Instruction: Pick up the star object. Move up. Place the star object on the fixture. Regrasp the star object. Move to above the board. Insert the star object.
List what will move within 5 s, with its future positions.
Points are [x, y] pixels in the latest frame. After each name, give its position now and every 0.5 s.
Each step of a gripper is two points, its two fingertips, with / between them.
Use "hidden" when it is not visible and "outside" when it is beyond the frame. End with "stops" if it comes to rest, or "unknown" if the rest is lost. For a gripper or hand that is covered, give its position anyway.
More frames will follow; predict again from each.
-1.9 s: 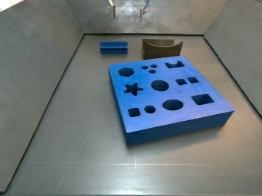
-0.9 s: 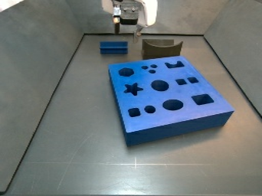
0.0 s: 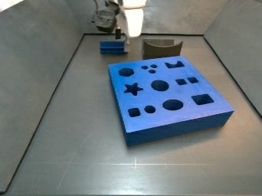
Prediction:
blue star peg: [114, 47] [114, 47] [114, 47] [114, 47] [114, 47] [113, 47] [114, 45] [114, 41] [113, 28] [113, 13] [112, 4]
gripper: [127, 51]/[119, 41] [121, 54]/[117, 44] [117, 56]/[117, 46] [108, 57]/[110, 46] [115, 54]/[116, 49] [114, 53]/[115, 48] [115, 51]/[116, 46] [116, 48]/[116, 43] [114, 35]/[115, 30] [114, 21]/[115, 17] [113, 4]/[114, 0]

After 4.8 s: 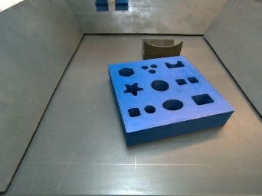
blue star peg: [112, 5] [113, 2] [124, 18] [136, 24] [150, 22] [163, 4] [163, 1] [162, 6] [162, 24] [162, 36] [162, 38]
gripper: [114, 12]/[115, 8] [115, 9]/[115, 5] [129, 27]/[123, 23] [143, 36]/[134, 33] [160, 28]/[148, 27] [170, 4]/[158, 6] [170, 2]/[158, 3] [168, 11]/[157, 11] [167, 31]/[156, 31] [168, 44]/[157, 44] [175, 42]/[151, 42]

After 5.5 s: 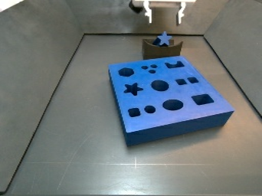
gripper: [178, 25]/[153, 25] [181, 12]/[155, 11] [187, 1]/outside [188, 2]/outside [186, 1]/outside outside outside outside [179, 6]/[151, 3] [175, 24]/[149, 24] [173, 38]/[149, 38]

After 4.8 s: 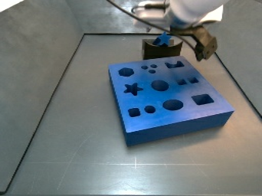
blue star peg: [162, 40] [161, 40] [161, 38] [165, 23] [167, 7] hidden hidden hidden hidden hidden hidden
gripper: [174, 32]/[149, 32] [173, 40]/[149, 40] [167, 40]/[156, 40] [171, 22]/[160, 22] [177, 1]/[165, 1] outside outside outside outside outside outside

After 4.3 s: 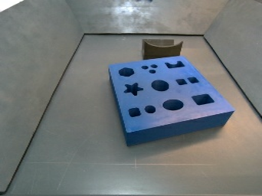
blue star peg: hidden hidden [133, 9] [138, 15] [143, 23] [143, 37] [142, 56] [138, 69] [135, 69] [132, 69] [132, 69]
gripper: outside outside outside outside [159, 2]/outside [157, 32]/[138, 29] [156, 48]/[138, 44] [152, 62]/[135, 57] [146, 62]/[130, 58] [146, 62]/[130, 58] [142, 61]/[126, 58]

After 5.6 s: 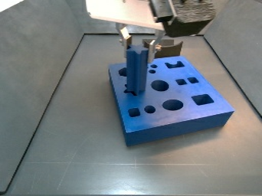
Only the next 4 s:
blue star peg: [137, 70] [135, 69] [132, 69] [131, 68] [132, 69] [134, 69] [122, 77] [119, 88] [116, 99]
blue board with shaped holes: [165, 98] [165, 98] [165, 98] [165, 98] [165, 98] [165, 98] [156, 104] [155, 111] [153, 119]
gripper: [149, 61]/[132, 58] [146, 60]/[130, 57] [143, 60]/[127, 57] [142, 59]/[126, 57] [145, 61]/[129, 58] [146, 60]/[129, 58] [133, 69]/[117, 66] [130, 83]/[113, 79] [127, 96]/[110, 92]

